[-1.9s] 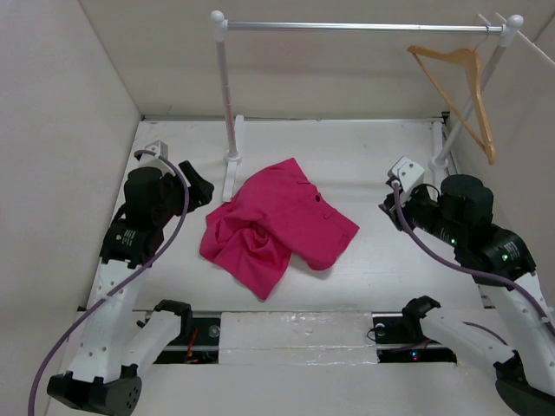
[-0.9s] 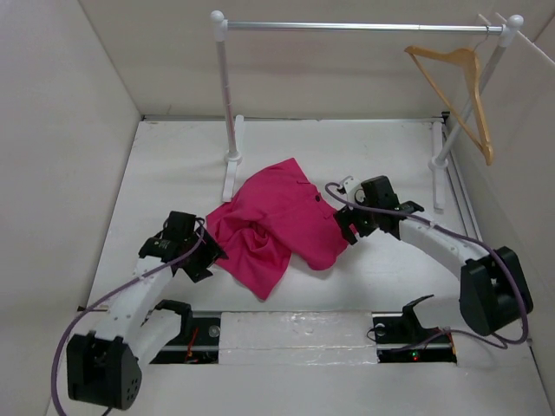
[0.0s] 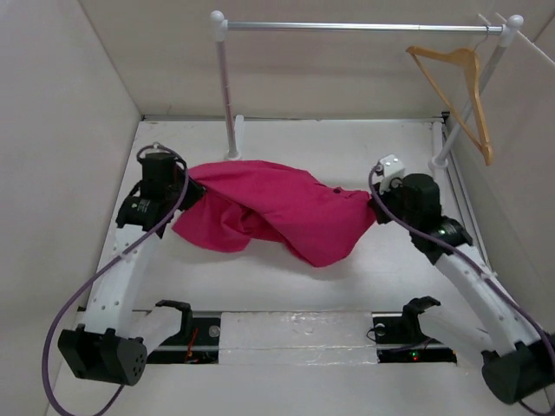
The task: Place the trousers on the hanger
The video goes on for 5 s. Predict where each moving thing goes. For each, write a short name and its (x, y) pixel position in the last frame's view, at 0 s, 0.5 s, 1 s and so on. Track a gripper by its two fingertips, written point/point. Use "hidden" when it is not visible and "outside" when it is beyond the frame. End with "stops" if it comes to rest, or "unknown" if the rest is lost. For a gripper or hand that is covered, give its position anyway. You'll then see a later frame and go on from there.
pink trousers: (273, 211) (294, 221) (311, 232) (311, 233) (300, 220) (295, 223) (296, 234) (290, 234) (290, 230) (287, 204) (290, 227)
robot's left gripper: (202, 191)/(204, 189) (151, 181)/(166, 170) (158, 197)/(181, 182) (186, 195)/(206, 185) (190, 168)/(192, 166) (128, 223)/(149, 190) (163, 242)/(179, 221) (161, 244)/(176, 222) (164, 227)/(166, 224) (155, 134)/(157, 132) (134, 221)/(136, 218)
robot's right gripper: (371, 200)/(371, 200) (434, 222)/(434, 222) (429, 228)/(429, 228) (408, 223)/(408, 223) (410, 203)/(410, 203) (416, 228)/(416, 228) (404, 244)/(404, 244) (389, 237)/(389, 237) (388, 236)/(388, 236) (391, 167)/(391, 167) (419, 241)/(419, 241)

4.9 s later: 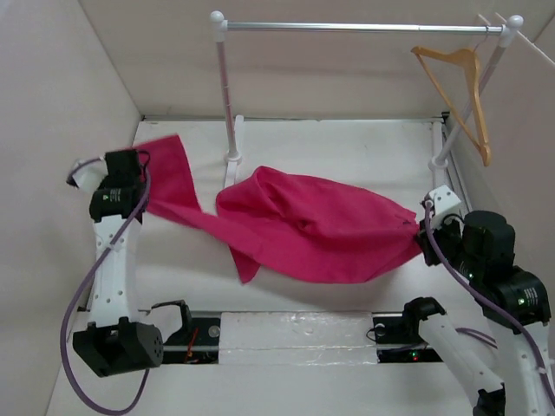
pink trousers: (289, 223) (294, 253) (295, 255) (295, 256) (296, 252) (297, 246) (296, 237) (297, 239) (297, 241) (297, 241) (296, 235)
robot's left gripper: (130, 201)/(132, 198) (130, 226)/(141, 200) (226, 226)/(243, 218) (226, 220)/(244, 213) (235, 213)/(238, 212) (189, 172)/(192, 170) (183, 156)/(187, 155) (193, 184)/(218, 180) (213, 208)/(228, 206) (228, 214)/(230, 213) (208, 176)/(211, 175)
robot's right gripper: (416, 232)/(416, 232) (408, 267)/(426, 256) (397, 232)/(406, 229) (399, 240)/(421, 245) (406, 224)/(406, 224) (436, 198)/(436, 198) (430, 198)/(430, 198) (432, 195)/(453, 201) (436, 184)/(436, 184) (370, 224)/(381, 220) (354, 263)/(367, 257)

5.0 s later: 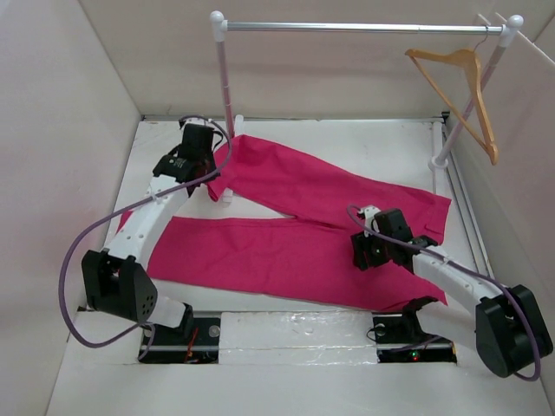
pink trousers: (296, 235) (289, 237) (284, 234) (284, 234) (281, 234) (275, 233) (273, 233) (274, 232) (283, 227) (286, 225) (283, 214)
robot's left gripper: (204, 174)/(207, 173) (147, 159)/(149, 158) (140, 180)/(156, 168) (175, 203)/(186, 192) (177, 193)/(178, 191) (149, 216)/(169, 194) (222, 186)/(225, 185) (245, 205)/(247, 204) (202, 221)/(210, 216) (207, 244)/(209, 242) (213, 227)/(214, 225)
robot's right gripper: (353, 262)/(367, 257) (351, 262)/(367, 253) (348, 249)/(348, 249) (345, 250)/(345, 250) (343, 245)/(343, 245) (344, 246)/(352, 239) (396, 230)/(416, 231) (416, 232)/(418, 232) (427, 203)/(444, 210) (368, 234)/(368, 234) (351, 246)/(351, 246)

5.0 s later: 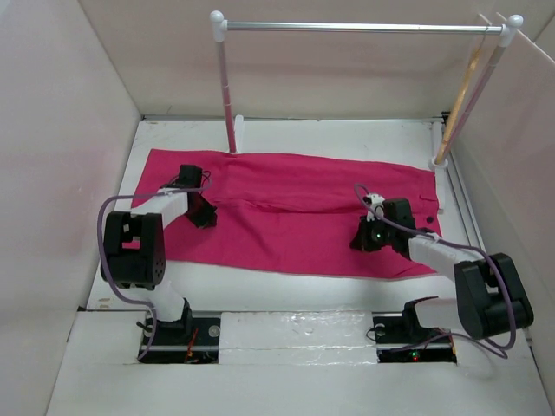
pink trousers: (283, 213) (283, 212) (283, 212) (283, 212) (286, 212) (290, 211) (292, 211) (291, 204) (291, 197) (292, 188) (292, 185)
wooden hanger: (462, 92) (454, 90) (459, 94) (463, 87) (463, 91) (459, 88) (464, 91) (459, 90) (463, 91) (447, 73) (443, 71)
robot's left gripper: (212, 225)/(214, 223) (163, 223)/(172, 209) (133, 273)/(136, 256) (136, 253)/(137, 251) (126, 221)/(127, 218) (147, 200)/(148, 198) (143, 192)/(145, 189) (137, 187)/(138, 185) (132, 182)/(133, 179) (135, 153)/(137, 150) (122, 146)/(142, 127)
robot's right gripper: (352, 244)/(352, 244) (347, 236)/(356, 231) (346, 256)/(355, 250) (348, 261)/(357, 255) (380, 256)/(397, 257) (415, 260)/(428, 269) (405, 279)/(408, 283) (428, 270)/(428, 270) (445, 213)/(445, 213) (419, 160)/(419, 160) (418, 157)/(436, 161)

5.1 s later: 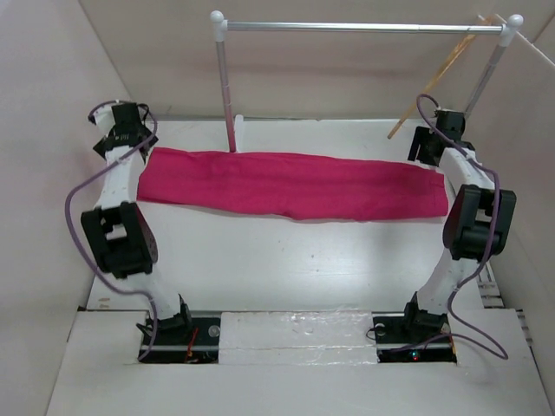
pink trousers: (292, 185) (292, 184) (291, 184) (296, 212) (297, 220) (299, 218) (306, 217) (318, 222) (306, 228) (250, 231) (249, 231)
wooden hanger: (442, 70) (452, 76) stops
robot's left gripper: (123, 164)/(144, 144) (161, 218)/(178, 197) (169, 201)/(171, 199) (154, 228)/(157, 225) (174, 204)/(177, 200) (207, 216)/(209, 215) (282, 234)/(285, 234) (349, 271)/(352, 271) (241, 157)/(251, 151) (149, 152)/(164, 138) (211, 210)/(225, 201)
robot's right gripper: (413, 157)/(433, 161) (416, 207)/(434, 215) (413, 208)/(413, 208) (429, 229)/(429, 229) (432, 248)/(453, 264) (437, 239)/(437, 239) (453, 195)/(456, 196) (448, 182)/(452, 182) (337, 157)/(339, 155) (192, 221)/(205, 205) (288, 239)/(295, 231)

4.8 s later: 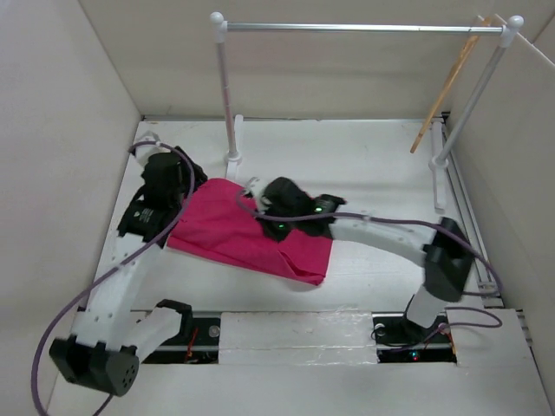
wooden hanger: (453, 76) (447, 73) (450, 75) (451, 75) (448, 73) (451, 75) (445, 80) (427, 70) (430, 81) (433, 83) (427, 81)
robot's left gripper: (184, 179)/(201, 168) (198, 218)/(211, 208) (183, 227)/(195, 215) (177, 200)/(190, 188) (209, 223)/(211, 221) (198, 202)/(200, 200) (278, 187)/(286, 187) (279, 209)/(289, 209) (279, 211)/(290, 211) (280, 214)/(291, 214) (282, 217)/(292, 217)
robot's right gripper: (263, 233)/(264, 232) (278, 260)/(288, 246) (266, 269)/(266, 269) (270, 298)/(277, 277) (322, 253)/(322, 253) (323, 193)/(323, 193) (442, 86)/(474, 84) (420, 93)/(444, 93) (412, 97)/(433, 96) (411, 96)/(432, 98) (388, 98)/(394, 99)

